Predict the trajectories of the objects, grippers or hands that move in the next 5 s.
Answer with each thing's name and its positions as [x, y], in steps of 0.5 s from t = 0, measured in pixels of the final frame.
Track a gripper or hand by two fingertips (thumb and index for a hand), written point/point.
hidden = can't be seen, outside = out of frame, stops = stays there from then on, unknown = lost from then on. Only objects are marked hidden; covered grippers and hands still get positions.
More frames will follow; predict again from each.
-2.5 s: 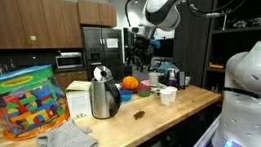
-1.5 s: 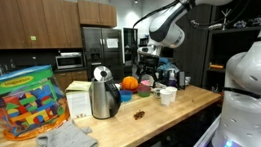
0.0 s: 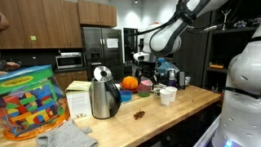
human hand on the right: [16, 64]/[20, 66] [14, 66]/[17, 67] [12, 67]/[16, 69] outside outside outside outside outside outside outside outside
gripper: [139, 85]/[152, 89] [138, 84]/[150, 89] [138, 84]/[150, 89] [138, 84]/[150, 89] [137, 84]/[150, 89] [129, 77]/[140, 83] [120, 71]/[132, 79] [114, 67]/[126, 76] [105, 67]/[119, 76] [103, 63]/[115, 72] [98, 60]/[110, 70]

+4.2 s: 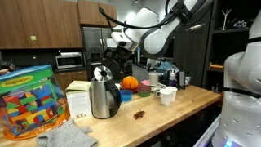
human hand on the left: [7, 71]/[10, 72] [8, 71]/[12, 72] [7, 71]/[11, 72] [8, 71]/[11, 72] [8, 72]/[12, 72] [9, 71]/[12, 72] outside outside [47, 59]/[50, 60] [75, 49]/[78, 50] outside
human hand on the right: outside outside outside outside outside outside outside [26, 60]/[29, 62] [46, 55]/[50, 55] [71, 48]/[74, 47] outside
gripper: [104, 65]/[117, 74] [101, 62]/[113, 71] [96, 58]/[108, 68] [93, 57]/[105, 67] [92, 58]/[104, 68] [89, 57]/[102, 66] [89, 60]/[101, 70] [90, 65]/[101, 74] [90, 66]/[101, 75] [90, 66]/[101, 74] [89, 61]/[100, 70]

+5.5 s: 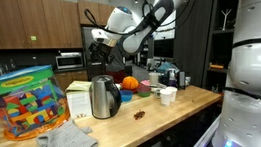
gripper: [92, 57]/[103, 66] [101, 54]/[112, 61] [115, 59]/[126, 65] [127, 65]/[138, 71] [138, 78]/[151, 81] [141, 81]/[156, 84] [141, 81]/[156, 84] [141, 83]/[156, 85] [143, 86]/[157, 85] [145, 89]/[157, 84] [145, 89]/[156, 84]

